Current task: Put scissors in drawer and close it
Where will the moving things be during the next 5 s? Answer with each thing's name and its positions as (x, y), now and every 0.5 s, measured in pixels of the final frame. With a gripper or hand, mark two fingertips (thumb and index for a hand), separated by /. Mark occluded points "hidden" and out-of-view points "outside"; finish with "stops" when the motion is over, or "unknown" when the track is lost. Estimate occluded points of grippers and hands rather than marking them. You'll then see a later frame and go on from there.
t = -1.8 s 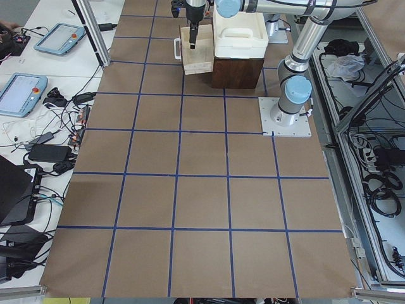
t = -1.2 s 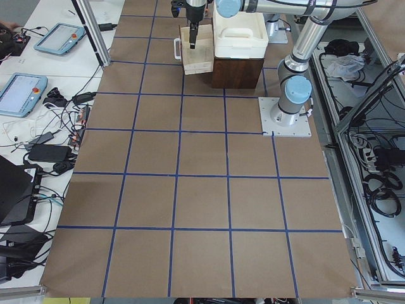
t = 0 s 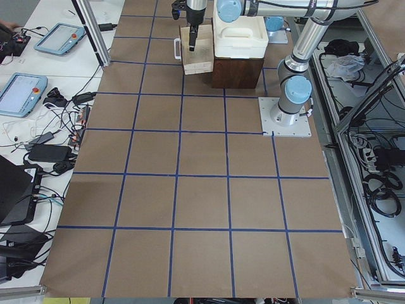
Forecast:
orange-handled scissors: hidden hidden hidden (194, 44) (195, 50) (195, 53) stops
left gripper: (192, 51)/(192, 49) (192, 52)/(192, 50) (191, 52)/(191, 50) (191, 52)/(191, 50) (191, 52)/(191, 50) (191, 52)/(191, 50) (192, 51)/(192, 49) (188, 51)/(188, 49) (183, 51)/(183, 49) (176, 52)/(176, 50) (169, 53)/(169, 51)
right gripper: outside outside outside (192, 42)/(196, 42) (190, 41)/(202, 41) (189, 40)/(206, 40) outside outside outside outside outside
human hand: (14, 32)/(22, 27) (14, 32)/(22, 27) (14, 32)/(22, 27) (14, 32)/(22, 27) (14, 32)/(22, 27) (14, 32)/(22, 27) (15, 32)/(22, 29) (14, 33)/(20, 31) (12, 35)/(18, 34) (8, 38)/(14, 36) (5, 41)/(10, 38)

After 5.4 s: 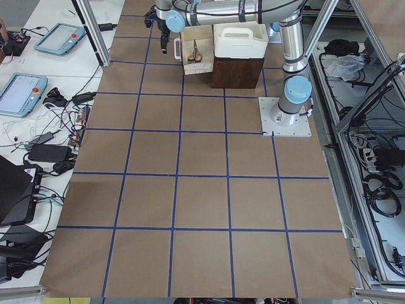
left gripper: (165, 54)/(165, 52) (165, 53)/(165, 51) (167, 53)/(167, 51) (169, 53)/(169, 51) (171, 53)/(171, 51) (173, 53)/(173, 51) (175, 54)/(175, 52) stops
human hand: (2, 44)/(7, 40) (3, 43)/(10, 40) (4, 43)/(13, 40) (8, 39)/(16, 36) (11, 35)/(19, 33) (12, 34)/(19, 32) (8, 39)/(15, 36) (4, 43)/(11, 39) (7, 41)/(13, 38) (9, 39)/(16, 37) (11, 38)/(17, 35)

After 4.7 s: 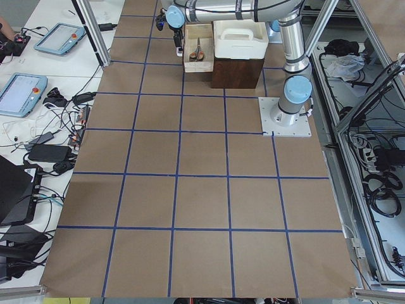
orange-handled scissors: (197, 52) (198, 52) (198, 52) (199, 51) (199, 51) (200, 51) (203, 51) (206, 51) (212, 51) hidden hidden
wooden drawer with white handle: (199, 47) (199, 47) (200, 47) (200, 47) (201, 47) (202, 47) (205, 47) (208, 47) (214, 47) (219, 47) (223, 47)
left gripper: (180, 53)/(180, 51) (176, 53)/(176, 52) (172, 54)/(172, 52) (168, 54)/(168, 52) (173, 55)/(173, 53) (178, 56)/(178, 54) (181, 56)/(181, 54) (185, 56)/(185, 54) (190, 56)/(190, 54) (196, 56)/(196, 54) (201, 56)/(201, 54)

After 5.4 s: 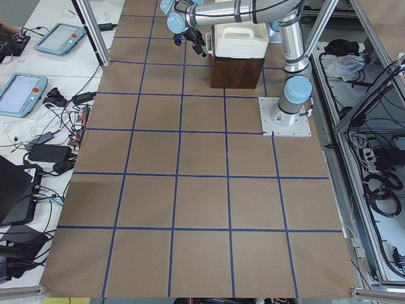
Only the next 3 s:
left gripper: (204, 56)/(204, 54) (195, 54)/(195, 52) (185, 51)/(185, 49) (175, 49)/(175, 47) (177, 40)/(177, 38) (180, 40)/(180, 38) (182, 40)/(182, 38)

